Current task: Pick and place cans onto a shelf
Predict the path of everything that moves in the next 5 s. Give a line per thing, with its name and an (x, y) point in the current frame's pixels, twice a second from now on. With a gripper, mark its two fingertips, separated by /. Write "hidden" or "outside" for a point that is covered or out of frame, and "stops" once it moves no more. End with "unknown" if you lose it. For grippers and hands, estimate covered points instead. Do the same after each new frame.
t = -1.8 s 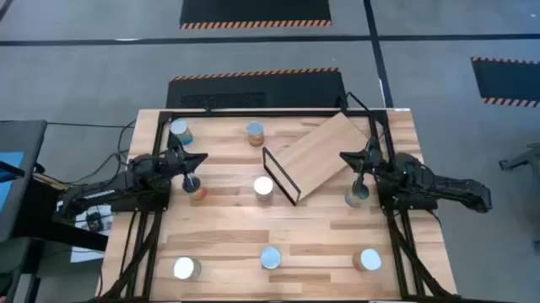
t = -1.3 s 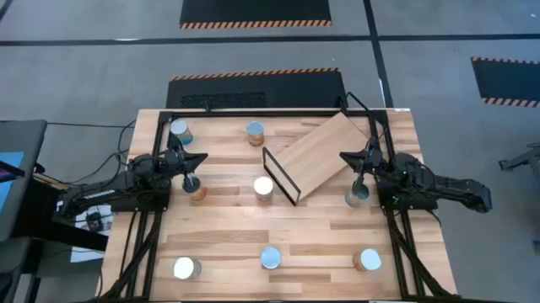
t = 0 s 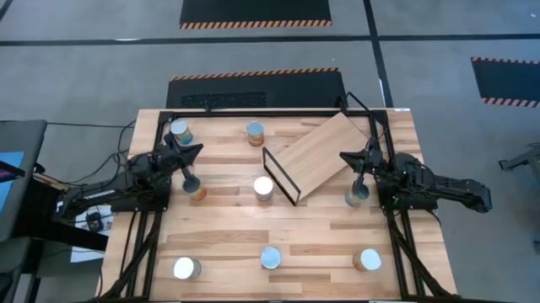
robot's left gripper: (203, 145)/(203, 145) (206, 150)/(206, 150) (218, 146)/(218, 146) (234, 157)/(234, 157) (235, 153)/(235, 153) (234, 149)/(234, 149) (235, 128)/(235, 128) (252, 129)/(252, 129) (253, 131)/(253, 135) stops

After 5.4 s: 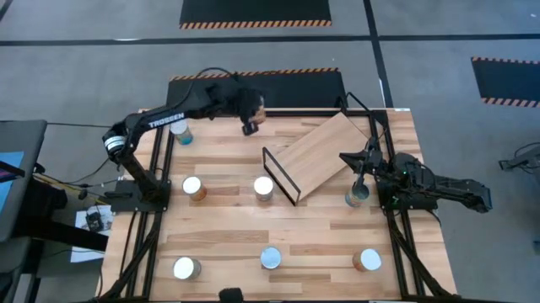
orange-labeled can: (256, 112) (278, 132) (291, 147) (292, 152) (290, 154) stops
robot's left gripper: (259, 109)/(259, 109) (286, 135)/(286, 135) (294, 143)/(294, 143) (296, 151)/(296, 151) (292, 150)/(292, 150) (292, 151)/(292, 151) (296, 151)/(296, 152) (294, 144)/(296, 147) (277, 160)/(277, 160) (248, 160)/(248, 160) (244, 156)/(244, 156)

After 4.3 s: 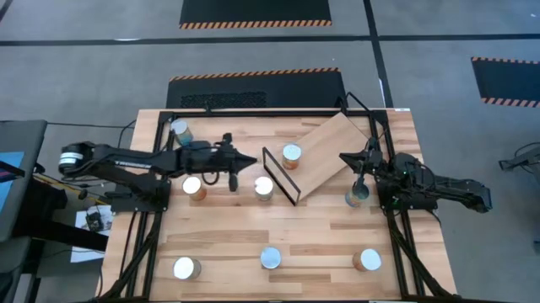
robot's left gripper: (256, 160)/(256, 160) (246, 161)/(246, 161) (240, 153)/(240, 153) (235, 152)/(235, 152) (235, 152)/(235, 152) (235, 152)/(235, 152) (235, 152)/(235, 152) (236, 153)/(236, 153) stops
robot's right gripper: (339, 156)/(340, 154) (339, 156)/(340, 154) (342, 153)/(343, 150) (334, 165)/(334, 165) (327, 203)/(327, 203) (351, 251)/(351, 250) (369, 272)/(375, 267) (372, 274)/(378, 266) (372, 269)/(372, 269) (355, 252)/(355, 252) (363, 262)/(367, 253)

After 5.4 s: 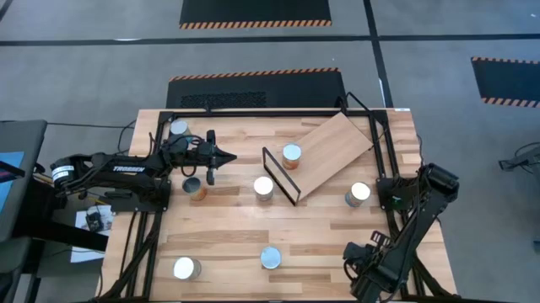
orange and green can: (368, 258) (363, 247) (343, 207) (323, 167) (312, 146) stops
robot's right gripper: (364, 264)/(367, 256) (362, 255)/(362, 254) (340, 231)/(340, 231) (322, 171)/(322, 170) (317, 146)/(317, 146) (313, 147)/(313, 147) (311, 147)/(311, 147) (311, 147)/(311, 146) (311, 149)/(311, 144) (314, 158)/(314, 157) (336, 186)/(336, 185)

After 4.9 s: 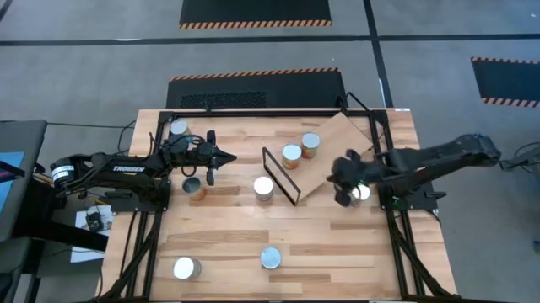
pale blue-labeled can: (357, 194) (357, 194) (357, 192) hidden hidden hidden hidden (344, 149) (337, 124) stops
robot's right gripper: (327, 180)/(327, 180) (359, 203)/(361, 199) (361, 202)/(365, 195) (359, 196)/(359, 195) (356, 194)/(358, 191) (352, 192)/(356, 187) (356, 185)/(356, 185) (341, 139)/(341, 138) (338, 128)/(338, 128) (340, 126)/(340, 126) (341, 124)/(341, 124)

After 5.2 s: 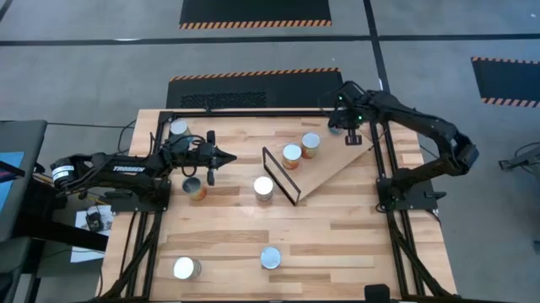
robot's left gripper: (237, 157)/(237, 157) (237, 157)/(237, 157) (237, 157)/(237, 157) (237, 157)/(237, 157) (237, 157)/(237, 157) (237, 157)/(237, 157) (237, 159)/(237, 159) (239, 181)/(239, 181) (244, 188)/(244, 191) (255, 190)/(253, 196) (262, 192)/(261, 195)
robot's right gripper: (342, 124)/(342, 123) (342, 124)/(342, 124) (342, 125)/(342, 125) (340, 126)/(340, 125) (341, 126)/(341, 123) (338, 126)/(338, 119) (331, 132)/(331, 131) (311, 166)/(311, 166) (301, 186)/(301, 185) stops

